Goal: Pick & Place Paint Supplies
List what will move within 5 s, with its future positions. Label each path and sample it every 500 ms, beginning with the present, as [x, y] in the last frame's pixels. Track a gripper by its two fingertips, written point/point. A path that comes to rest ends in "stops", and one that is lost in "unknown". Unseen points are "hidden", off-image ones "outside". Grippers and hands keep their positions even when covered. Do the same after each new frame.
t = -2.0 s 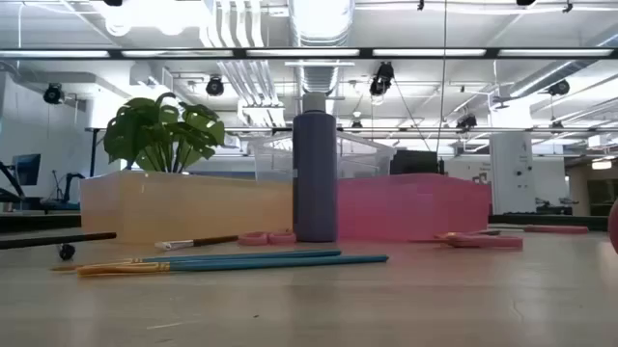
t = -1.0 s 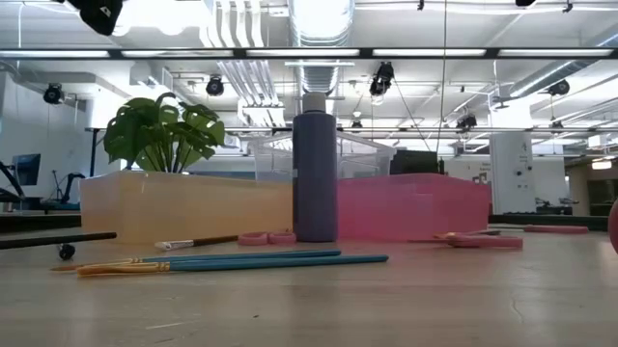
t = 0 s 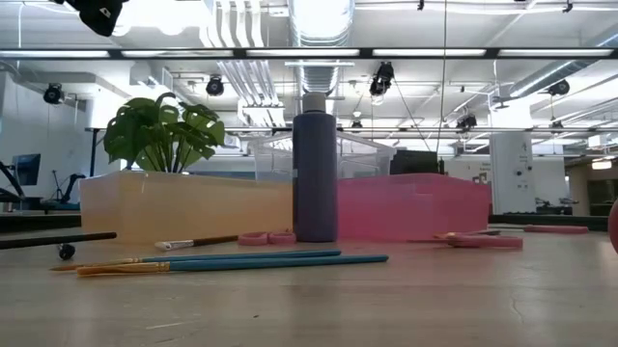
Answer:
robot's right gripper: outside outside outside outside outside [600, 79]/[608, 93] [573, 158]/[576, 158] [550, 176]/[552, 172] [557, 196]/[555, 190] [548, 208]/[546, 200] [548, 209]/[547, 201]

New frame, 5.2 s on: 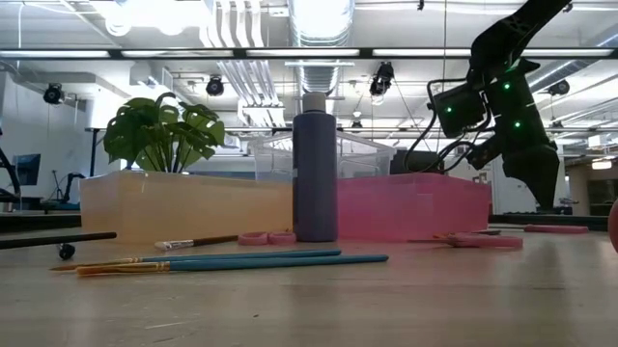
pink-handled scissors: [543, 228] [543, 228] [543, 228] [543, 228] [543, 228] [543, 228] [543, 228] [545, 229] [547, 229] [550, 229] [568, 229]
robot's right gripper: [548, 210]/[547, 202] [544, 209]/[543, 202] [533, 195]/[536, 189] [511, 213]/[518, 207] [518, 214]/[529, 209] [522, 213]/[544, 211] [536, 207]/[568, 209] [536, 229]/[565, 228] [537, 234]/[566, 233] [549, 235]/[566, 235] [575, 237]/[576, 237]

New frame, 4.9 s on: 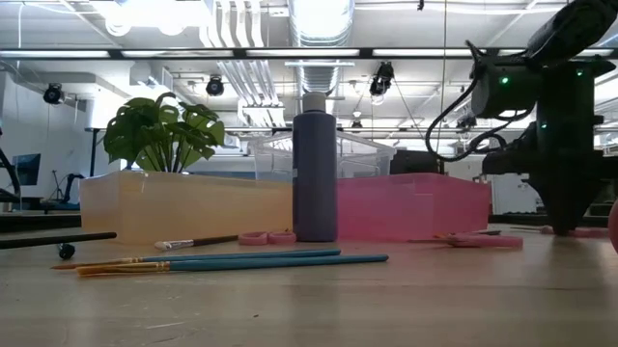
pink-handled scissors: [565, 230] [579, 223] [486, 120] [419, 134] [412, 152] hidden hidden hidden hidden hidden hidden
robot's right gripper: [568, 237]/[570, 237] [580, 223]/[582, 223] [469, 112]/[470, 113] [398, 132]/[399, 132] [395, 145]/[397, 145] [385, 108]/[403, 123] [531, 19]/[511, 41] [522, 113]/[511, 118] [510, 187]/[502, 188] [516, 209]/[509, 209] [518, 233]/[510, 230]

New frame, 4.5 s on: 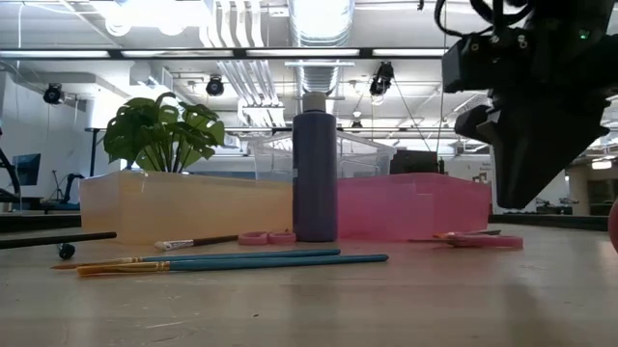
pink-handled scissors: [470, 241] [470, 241] [470, 241] [493, 221] [521, 195] [548, 170] [405, 115] [413, 155] [410, 157] hidden hidden
robot's right gripper: [516, 209]/[509, 209] [518, 233]/[510, 230] [505, 236]/[498, 234] [509, 256]/[501, 253] [524, 256]/[522, 256] [585, 177]/[582, 177] [430, 122]/[430, 122] [434, 159]/[434, 159] [427, 160]/[426, 160] [425, 160]/[421, 160] [417, 112]/[416, 118]

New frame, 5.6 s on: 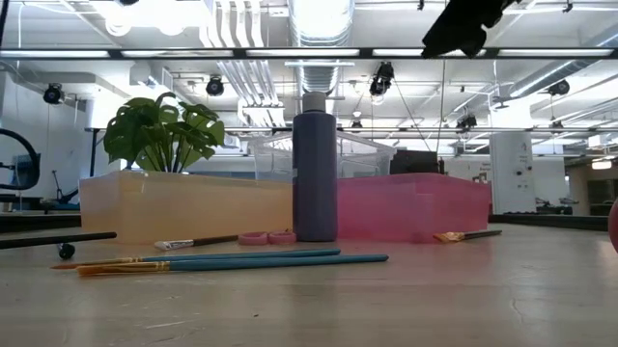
robot's left gripper: outside [241, 143]/[239, 136] [253, 199]/[249, 201] [249, 224]/[243, 229] [256, 230]/[248, 234] [256, 243]/[247, 246] [250, 245]/[248, 246] [261, 232]/[260, 232] [247, 233]/[240, 235] [249, 231]/[241, 233] [243, 236]/[232, 239]
robot's right gripper: [424, 44]/[422, 56] [433, 25]/[430, 37] stops

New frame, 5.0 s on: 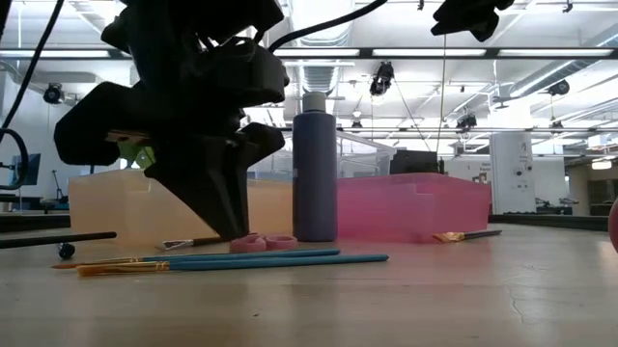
pink-handled scissors: [263, 243] [261, 243] [260, 244] [248, 246] [233, 248] [233, 248] [233, 248] [233, 248] [231, 249] [226, 244] [224, 237]
robot's left gripper: [243, 236]/[232, 239] [243, 252]/[232, 256] [233, 260]/[231, 260] [257, 211]/[257, 211] [248, 190]/[244, 190] [206, 214]/[178, 215] [208, 226]/[180, 230] [206, 256]/[175, 262] [194, 271]/[189, 272] [182, 229]/[181, 229] [188, 206]/[187, 206]
robot's right gripper: [434, 20]/[432, 33] [434, 20]/[432, 33] [435, 21]/[433, 35] [436, 19]/[434, 33] [440, 18]/[437, 33] [446, 30]/[442, 45] [444, 28]/[441, 43] stops

